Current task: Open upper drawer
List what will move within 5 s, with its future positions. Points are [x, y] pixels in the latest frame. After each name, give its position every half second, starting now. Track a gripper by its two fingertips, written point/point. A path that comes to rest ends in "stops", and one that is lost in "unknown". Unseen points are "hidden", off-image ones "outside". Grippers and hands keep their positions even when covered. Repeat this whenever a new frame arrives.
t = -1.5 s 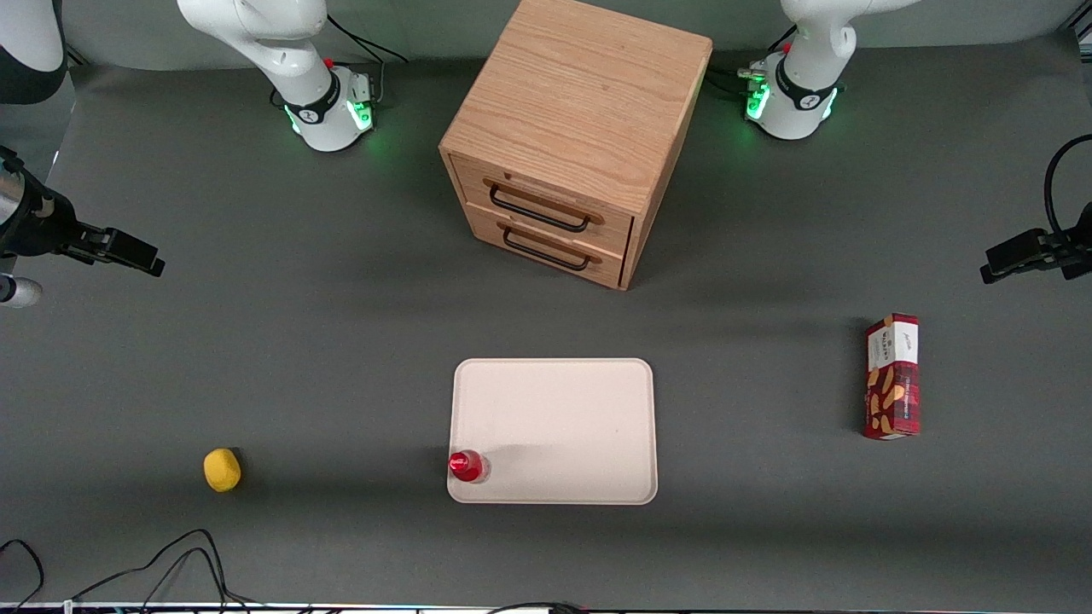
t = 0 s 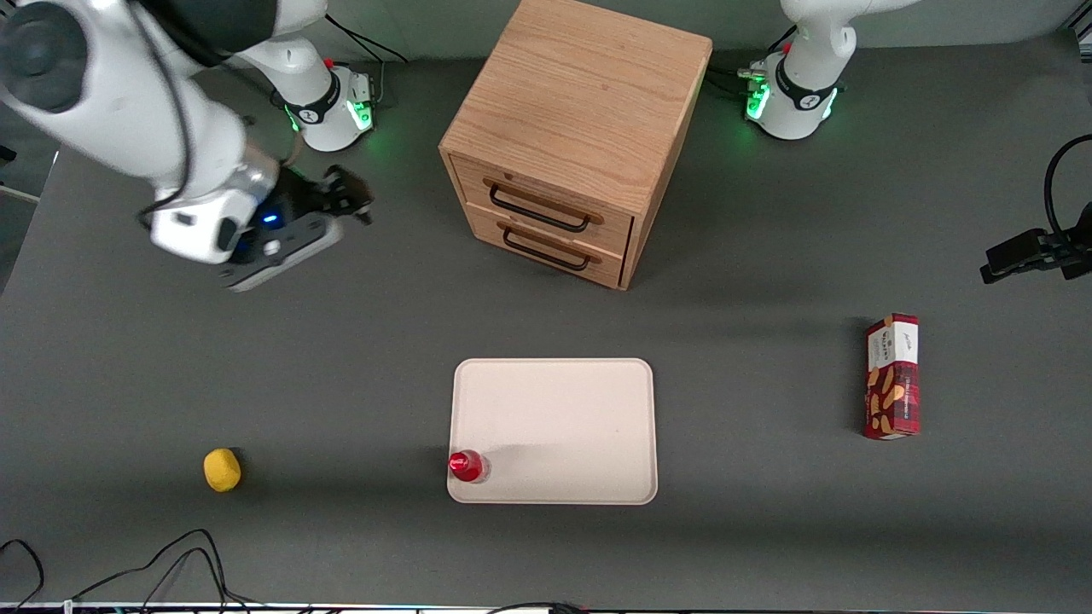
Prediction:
wooden upper drawer with black handle: [570, 142] [570, 142] [570, 142] [570, 142] [569, 144] [563, 156] [557, 169] [551, 182] [545, 198] [536, 216] [527, 236]
gripper: [308, 251]/[366, 219] [451, 226]/[491, 177] [498, 264]/[526, 213] [516, 268]/[534, 218] [520, 263]/[534, 212] [521, 265]/[533, 215] [511, 282]/[526, 232] [492, 312]/[512, 262] [481, 328]/[504, 278] [465, 350]/[490, 300] [453, 373]/[480, 324]

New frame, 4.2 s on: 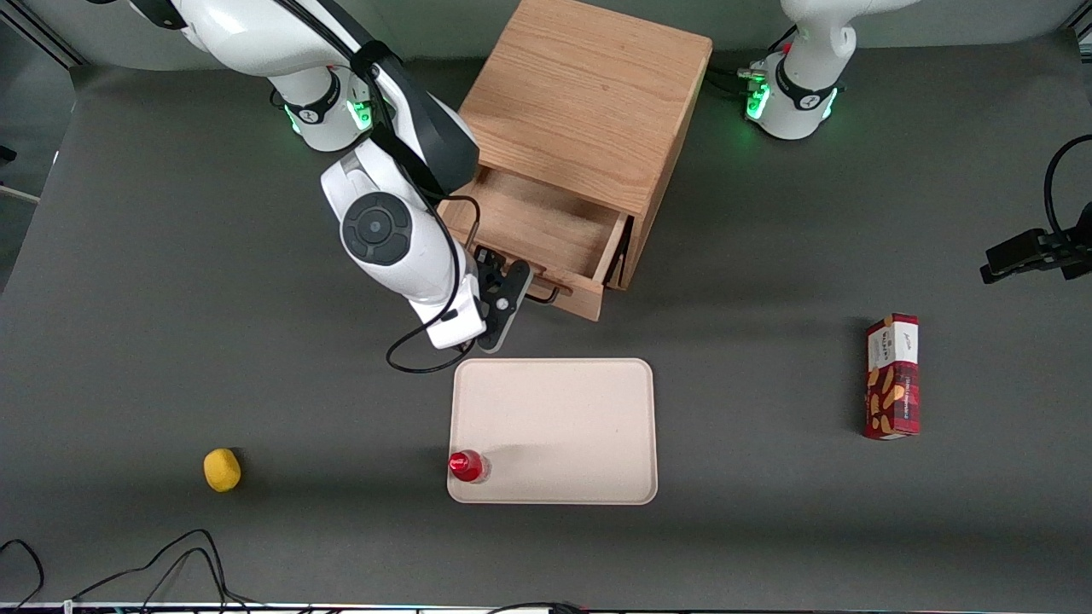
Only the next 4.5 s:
wooden upper drawer with black handle: [543, 203] [533, 223] [524, 242] [518, 257] [513, 266] stops
gripper: [475, 335]/[499, 285] [461, 359]/[487, 309] [448, 378]/[476, 329] [436, 395]/[467, 346] [428, 403]/[460, 354] [423, 404]/[457, 353] [307, 402]/[358, 352] [244, 356]/[305, 319] [144, 266]/[210, 253] [114, 246]/[179, 238]

